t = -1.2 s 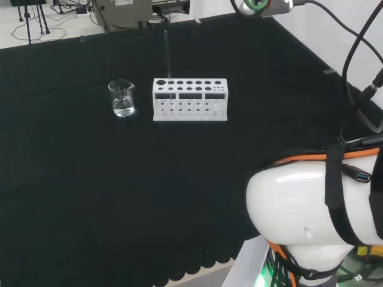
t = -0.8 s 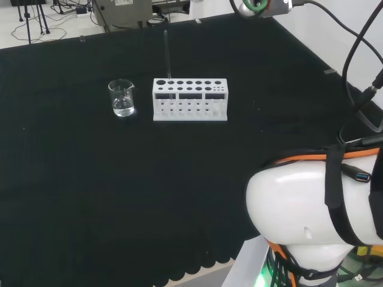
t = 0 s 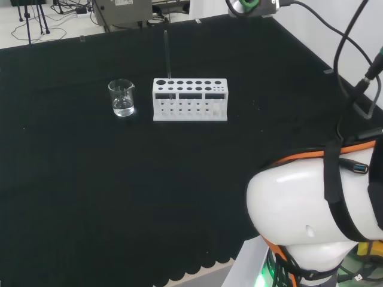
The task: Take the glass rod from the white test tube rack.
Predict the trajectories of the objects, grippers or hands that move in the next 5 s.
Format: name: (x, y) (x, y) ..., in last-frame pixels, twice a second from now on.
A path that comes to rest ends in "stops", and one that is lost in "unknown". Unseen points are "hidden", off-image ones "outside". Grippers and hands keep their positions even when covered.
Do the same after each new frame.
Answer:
robot's hand: outside outside outside outside outside outside (155, 2) (157, 10) (158, 15) (163, 31) (162, 36)

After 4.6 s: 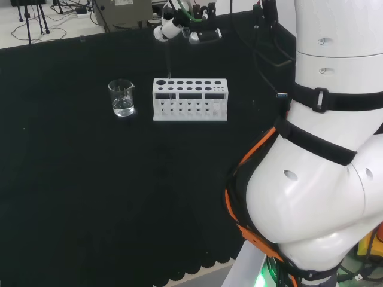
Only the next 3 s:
clear glass rod: (169, 71) (168, 71) (168, 71) (167, 71) (168, 71) (167, 56) (165, 37)
robot's hand: (162, 31) (162, 40) (162, 44) (158, 44) (161, 47) (166, 35) (166, 16)

